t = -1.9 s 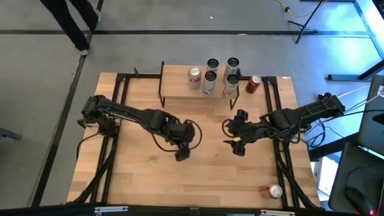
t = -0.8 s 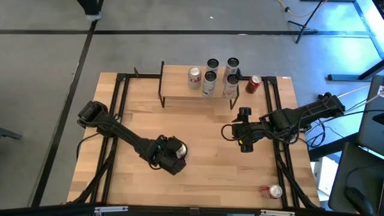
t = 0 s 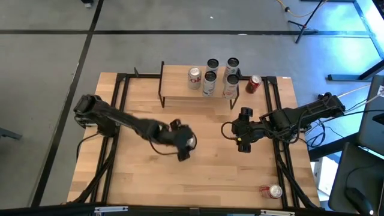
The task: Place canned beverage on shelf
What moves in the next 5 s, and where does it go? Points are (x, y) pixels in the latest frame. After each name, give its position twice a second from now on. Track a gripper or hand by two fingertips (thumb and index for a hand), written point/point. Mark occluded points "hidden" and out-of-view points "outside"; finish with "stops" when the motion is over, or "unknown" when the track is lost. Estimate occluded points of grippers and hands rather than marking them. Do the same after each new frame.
silver soda can: (190, 141) (193, 106) (193, 96) (193, 87) stops
robot's left gripper: (190, 136)/(193, 147) (194, 100)/(198, 111) (195, 83)/(197, 93) (197, 79)/(198, 89) (198, 77)/(198, 88) (200, 65)/(201, 78) (206, 65)/(208, 80) (213, 113)/(211, 130) (204, 156)/(204, 173) (201, 162)/(202, 180) (201, 163)/(201, 180)
robot's right gripper: (231, 137)/(233, 124) (240, 133)/(242, 119) (244, 108)/(250, 96) (245, 102)/(253, 91) (245, 101)/(253, 91) (245, 102)/(253, 91) (241, 115)/(247, 105) (254, 160)/(255, 149) (263, 187)/(265, 174) (269, 194)/(276, 179) (271, 197)/(279, 183)

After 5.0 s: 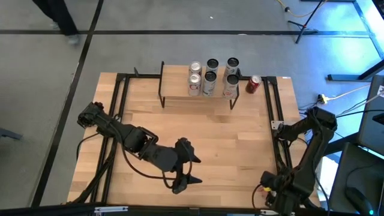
red cola can: (271, 191) (259, 193) (226, 173) hidden hidden hidden (203, 146) stops
hand on the left: outside outside (34, 14)/(29, 17) (36, 25)/(31, 28) (40, 43)/(35, 46) (37, 66)/(31, 69) (14, 97)/(8, 99) outside outside outside outside
robot's left gripper: (201, 163)/(201, 180) (197, 170)/(194, 189) (165, 155)/(163, 173) (152, 145)/(152, 163) (151, 142)/(151, 160) (153, 144)/(153, 161) (164, 144)/(169, 161) (194, 137)/(205, 145) (199, 135)/(210, 143) (199, 141)/(210, 148) (198, 142)/(208, 149)
robot's right gripper: (271, 197)/(279, 183) (272, 197)/(276, 186) (228, 175)/(230, 163) (209, 154)/(214, 145) (205, 152)/(211, 143) (201, 154)/(208, 141) (221, 152)/(222, 137) (246, 150)/(247, 137) (249, 147)/(251, 135) stops

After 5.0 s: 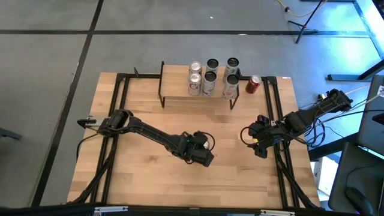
red cola can: (203, 145) (204, 160) (202, 164) (205, 161) hidden hidden (206, 161) (206, 161) (207, 165) (203, 167) (203, 164)
robot's left gripper: (198, 142)/(208, 149) (204, 157)/(203, 167) (205, 166)/(197, 174) (209, 155)/(201, 169) (206, 154)/(215, 167) (198, 153)/(211, 159) (200, 157)/(213, 162) (201, 158)/(212, 165) (211, 167)/(210, 178) (208, 168)/(201, 176) (210, 163)/(202, 174)

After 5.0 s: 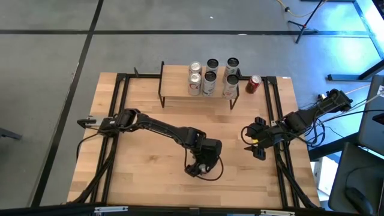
red cola can: (203, 164) hidden hidden hidden (205, 166) (208, 158) (200, 127) (190, 100) (184, 87) (179, 78) (179, 77)
robot's left gripper: (210, 163)/(202, 174) (217, 152)/(215, 167) (200, 154)/(210, 166) (203, 159)/(214, 169) (202, 161)/(212, 172) (206, 159)/(212, 168) (202, 126)/(207, 136) (177, 77)/(182, 87) (176, 67)/(178, 74) (179, 70)/(181, 79) (181, 62)/(184, 73)
robot's right gripper: (245, 149)/(246, 136) (245, 149)/(246, 137) (245, 149)/(246, 136) (245, 149)/(246, 136) (245, 148)/(246, 135) (245, 148)/(246, 135) (242, 139)/(243, 126) (240, 117)/(244, 106) (240, 111)/(246, 101) (239, 111)/(246, 102) (243, 106)/(252, 98)

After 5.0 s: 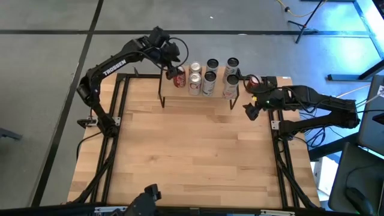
robot's left gripper: (181, 62)/(184, 73) (179, 54)/(183, 65) (179, 57)/(183, 69) (181, 59)/(184, 70) stops
robot's right gripper: (243, 106)/(252, 98) (253, 90)/(265, 87) (252, 82)/(263, 83) (251, 79)/(262, 81) (250, 83)/(261, 83) (256, 84)/(261, 84) (254, 79)/(259, 79) (251, 76)/(265, 75) (249, 80)/(262, 79) (253, 82)/(260, 81) (258, 82)/(262, 81)

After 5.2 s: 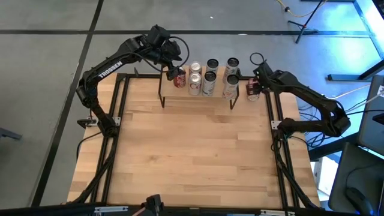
red cola can: (253, 89) (244, 88) (247, 86) (249, 86) (249, 87) (249, 87) (247, 87) (252, 85) (257, 82) (259, 84) (259, 87)
robot's left gripper: (182, 61)/(186, 72) (182, 61)/(186, 72) (182, 61)/(186, 72) (182, 61)/(186, 72) (183, 61)/(186, 73) (183, 61)/(186, 73) (183, 61)/(186, 73) (183, 61)/(186, 73) (183, 61)/(186, 73) (185, 64)/(188, 76) (205, 84)/(208, 95)
robot's right gripper: (257, 88)/(262, 88) (245, 88)/(255, 88) (245, 89)/(255, 89) (246, 89)/(255, 88) (246, 89)/(255, 88) (243, 90)/(256, 90) (245, 91)/(255, 91) (248, 91)/(257, 90) (254, 88)/(263, 88) (255, 90)/(261, 89) (264, 96)/(264, 91)

